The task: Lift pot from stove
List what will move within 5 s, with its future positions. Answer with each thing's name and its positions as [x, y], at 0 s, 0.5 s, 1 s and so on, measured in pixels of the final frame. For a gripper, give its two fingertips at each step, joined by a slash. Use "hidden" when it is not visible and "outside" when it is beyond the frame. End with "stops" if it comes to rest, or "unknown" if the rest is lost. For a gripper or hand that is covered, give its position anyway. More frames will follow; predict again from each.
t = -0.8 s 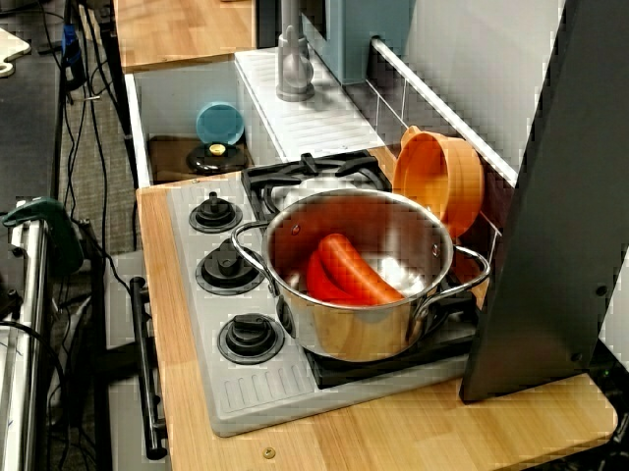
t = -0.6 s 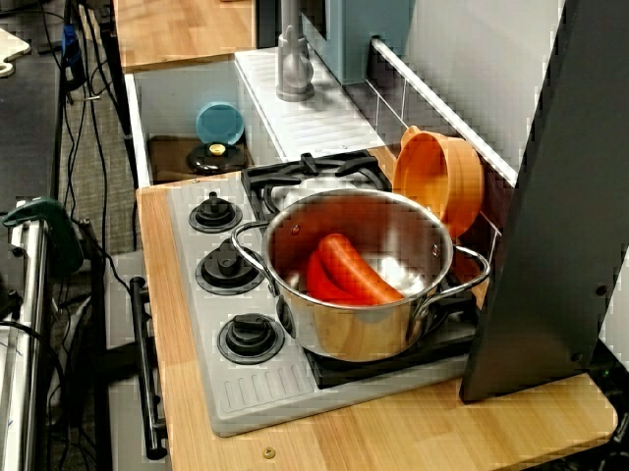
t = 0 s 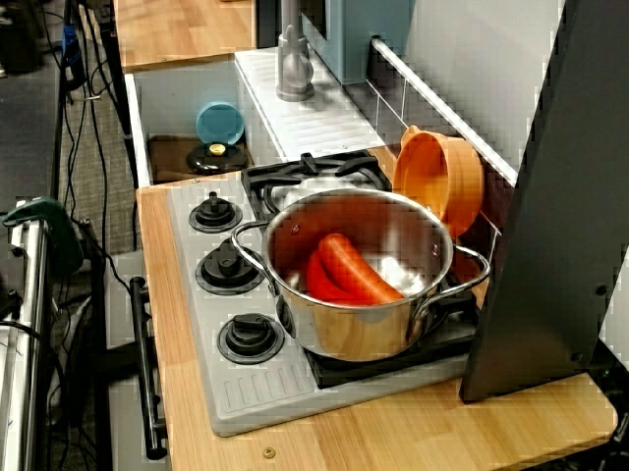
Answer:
black robot gripper: [37, 31]/[31, 67] [155, 73]/[142, 96] [192, 83]/[186, 117] [230, 93]/[230, 137] [267, 103]/[274, 158] [303, 98]/[306, 153] [338, 93]/[337, 147] [357, 97]/[351, 153] [368, 100]/[361, 158] [392, 108]/[385, 168] [414, 108]/[407, 167]

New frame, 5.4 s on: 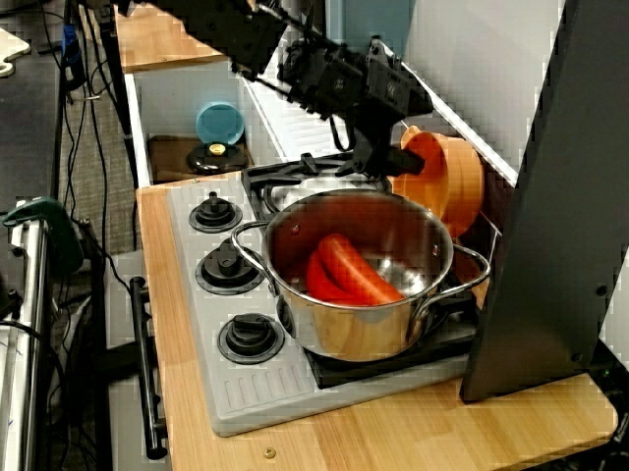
orange plastic pot: [438, 184] [438, 184] [438, 184] [437, 183] [435, 182] [425, 160] [409, 96] [385, 41] [371, 8] hidden hidden
black robot gripper: [430, 106]/[424, 164] [438, 102]/[431, 158] [446, 103]/[439, 159] [449, 111]/[443, 153] [447, 124]/[443, 141] [432, 101]/[430, 119] [412, 38]/[409, 59] outside outside outside outside

